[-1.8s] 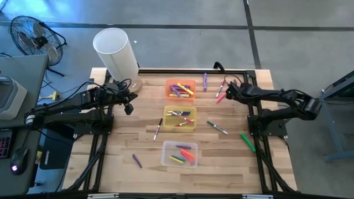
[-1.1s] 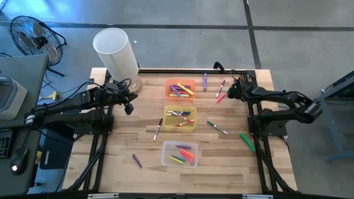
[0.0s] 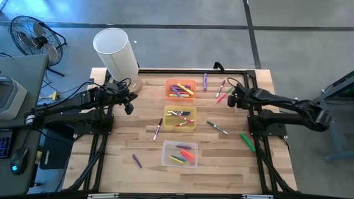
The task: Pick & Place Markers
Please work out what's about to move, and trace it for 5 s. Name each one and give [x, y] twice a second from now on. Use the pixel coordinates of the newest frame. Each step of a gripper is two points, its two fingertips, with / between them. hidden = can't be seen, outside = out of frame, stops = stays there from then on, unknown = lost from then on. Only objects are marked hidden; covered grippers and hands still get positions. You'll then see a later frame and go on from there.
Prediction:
thick purple marker: [205, 81] [205, 81] [205, 81] [205, 81] hidden [205, 81] [206, 82] [207, 83] [199, 74] [177, 90] [176, 89]
robot's left gripper: [138, 95]/[138, 95] [138, 95]/[138, 95] [138, 95]/[138, 95] [138, 96]/[138, 96] [138, 96]/[138, 96] [138, 96]/[138, 96] [138, 96]/[138, 96] [138, 96]/[138, 96] [138, 96]/[138, 96] [138, 95]/[139, 97] [140, 98]/[142, 101]
robot's right gripper: [239, 106]/[240, 106] [207, 102]/[207, 102] [189, 119]/[189, 119] [190, 118]/[191, 115] [204, 86]/[205, 85] [202, 74]/[206, 72] [204, 82]/[208, 81] [208, 86]/[209, 86] [194, 69]/[195, 68] [178, 86]/[179, 84] [189, 88]/[191, 85]

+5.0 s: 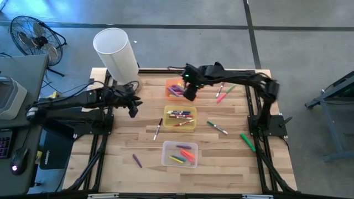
purple crayon: [137, 161] [137, 161] hidden hidden hidden hidden hidden hidden hidden [178, 151] [178, 151]
robot's left gripper: [140, 98]/[142, 101] [148, 126]/[147, 131] [142, 154]/[140, 158] [138, 157]/[136, 162] [137, 158]/[135, 162] [139, 159]/[139, 160] [163, 153]/[163, 155] [176, 153]/[176, 154] [177, 144]/[175, 152] [163, 134]/[163, 135] [152, 128]/[152, 128]
robot's right gripper: [189, 88]/[191, 85] [213, 108]/[213, 108] [215, 123]/[215, 123] [214, 127]/[214, 126] [214, 127]/[214, 127] [215, 129]/[215, 129] [214, 131]/[214, 131] [215, 132]/[215, 132] [218, 132]/[218, 132] [217, 133]/[217, 133] [226, 131]/[226, 131]

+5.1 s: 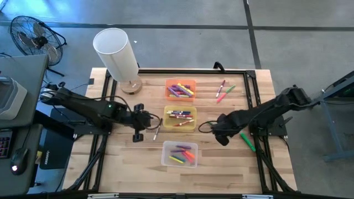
thick green marker: [248, 142] [248, 142] [241, 141] [237, 140] hidden [185, 89] [183, 90] [181, 91] stops
robot's left gripper: [151, 126]/[151, 126] [149, 117]/[149, 117] [148, 114]/[148, 114] [141, 107]/[141, 107] [139, 107]/[139, 107] [134, 108]/[134, 108] [134, 108]/[134, 108] [134, 107]/[134, 107] stops
robot's right gripper: [230, 131]/[230, 131] [238, 133]/[240, 131] [243, 140]/[245, 139] [221, 127]/[223, 125] [182, 79]/[184, 77] [177, 87]/[178, 85] [180, 86]/[182, 83] [200, 91]/[201, 91] [216, 84]/[216, 84] [218, 83]/[222, 83] [219, 87]/[222, 88]

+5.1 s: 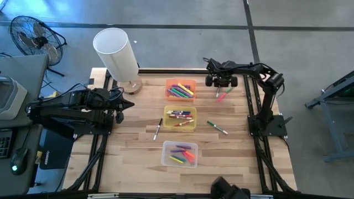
white marker with magenta cap: [219, 88] [217, 92] hidden hidden hidden [179, 116] stops
white marker with black cap: [158, 129] [158, 129] [158, 129] [158, 129] [158, 129] [158, 129] [158, 129] [158, 129] hidden [155, 130] [148, 129]
robot's left gripper: [134, 104]/[134, 104] [134, 104]/[134, 104] [134, 103]/[134, 103] [134, 103]/[134, 103] [135, 105]/[135, 105] [136, 105]/[136, 105] [145, 105]/[148, 108] [152, 124]/[156, 128] [155, 131]/[159, 134] [152, 133]/[152, 133] [148, 129]/[148, 129]
robot's right gripper: [218, 88]/[220, 88] [215, 88]/[216, 88] [195, 86]/[196, 85] [175, 113]/[176, 113] [180, 119]/[182, 116] [188, 109]/[188, 109] [206, 121]/[206, 121] [218, 120]/[218, 120] [220, 121]/[220, 121] stops

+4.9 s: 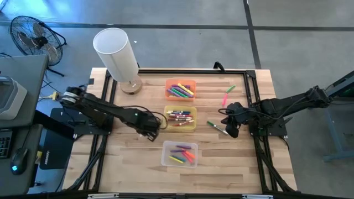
white marker with black cap: [148, 129] hidden [181, 113] stops
robot's left gripper: [147, 131]/[148, 131] [162, 118]/[162, 118] [182, 109]/[182, 109] [181, 111]/[181, 111] [162, 119]/[162, 119] [148, 118]/[148, 118] [140, 116]/[140, 116] stops
robot's right gripper: [221, 123]/[221, 123] [220, 121]/[220, 121] [219, 121]/[219, 121] [219, 121]/[219, 121] [218, 121]/[218, 121] [216, 119]/[216, 119] [216, 116]/[216, 116] [215, 110]/[215, 110] [219, 85]/[219, 85] [231, 85]/[231, 85] [232, 84]/[235, 85]

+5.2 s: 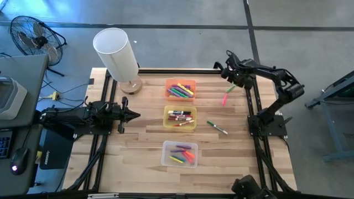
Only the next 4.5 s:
green crayon: [230, 89] [230, 89] [228, 91] hidden hidden hidden hidden hidden [183, 154] [183, 154]
robot's right gripper: [232, 83]/[236, 85] [227, 92]/[230, 93] [227, 92]/[228, 92] [224, 84]/[225, 84] [193, 111]/[193, 110] [182, 144]/[182, 142] [184, 154]/[184, 153] [182, 147]/[182, 143] [212, 119]/[213, 116] [217, 127]/[218, 124]

